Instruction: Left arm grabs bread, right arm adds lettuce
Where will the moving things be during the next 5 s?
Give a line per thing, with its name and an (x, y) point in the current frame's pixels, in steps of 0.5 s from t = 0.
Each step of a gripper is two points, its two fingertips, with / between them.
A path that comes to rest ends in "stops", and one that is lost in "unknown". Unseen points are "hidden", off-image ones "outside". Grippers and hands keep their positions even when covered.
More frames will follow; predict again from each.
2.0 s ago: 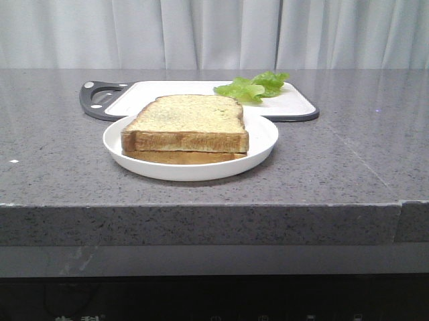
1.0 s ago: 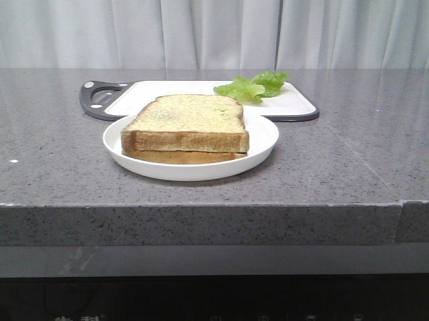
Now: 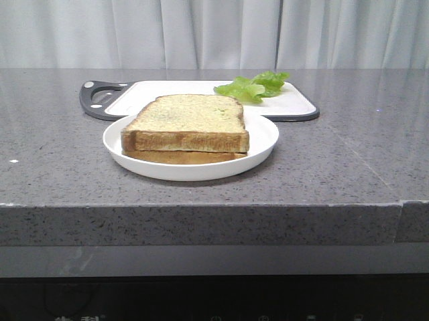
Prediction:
top bread slice: (186, 124) (186, 124) (186, 124) (186, 124) (186, 124) (185, 123) (185, 122) (111, 46) (31, 13) (4, 14) (4, 15)
robot's left gripper: outside outside outside (108, 89)/(142, 68) (143, 117)/(166, 103) (151, 126)/(165, 118) (156, 121)/(159, 119) outside outside outside outside
robot's right gripper: outside outside outside outside outside outside outside outside outside (334, 21)/(360, 37) (278, 49)/(302, 67)

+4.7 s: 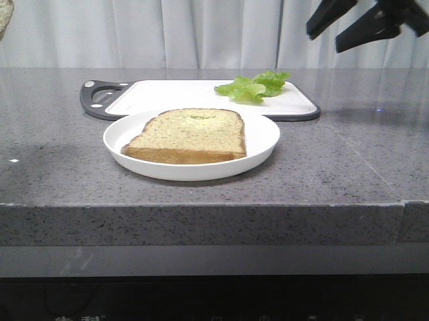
top bread slice: (4, 15) (4, 15) (4, 16) (4, 16) (3, 15) (2, 13) (0, 10) (0, 10) (40, 20) (105, 36) (171, 52)
green lettuce leaf: (253, 88) (244, 88) (236, 88) (232, 76) (218, 69) (199, 66) (179, 62) (183, 96) (187, 115) (188, 118) (188, 121)
robot's left gripper: outside outside outside outside outside outside outside outside outside outside (139, 19)/(141, 16)
robot's right gripper: (308, 34)/(332, 50) (270, 59)/(292, 76) (248, 69)/(265, 83) (252, 73)/(253, 74) outside outside outside (205, 73)/(206, 75) (216, 85)/(239, 107) outside/(317, 10) outside

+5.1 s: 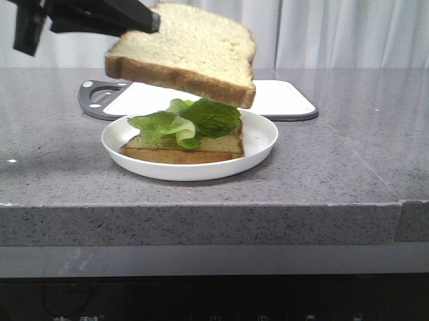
top bread slice: (184, 55) (186, 84) (187, 102) stops
robot's left gripper: (149, 33)/(151, 30) (153, 75)/(155, 72) (136, 95)/(156, 70) outside/(24, 22) outside outside outside outside outside outside outside

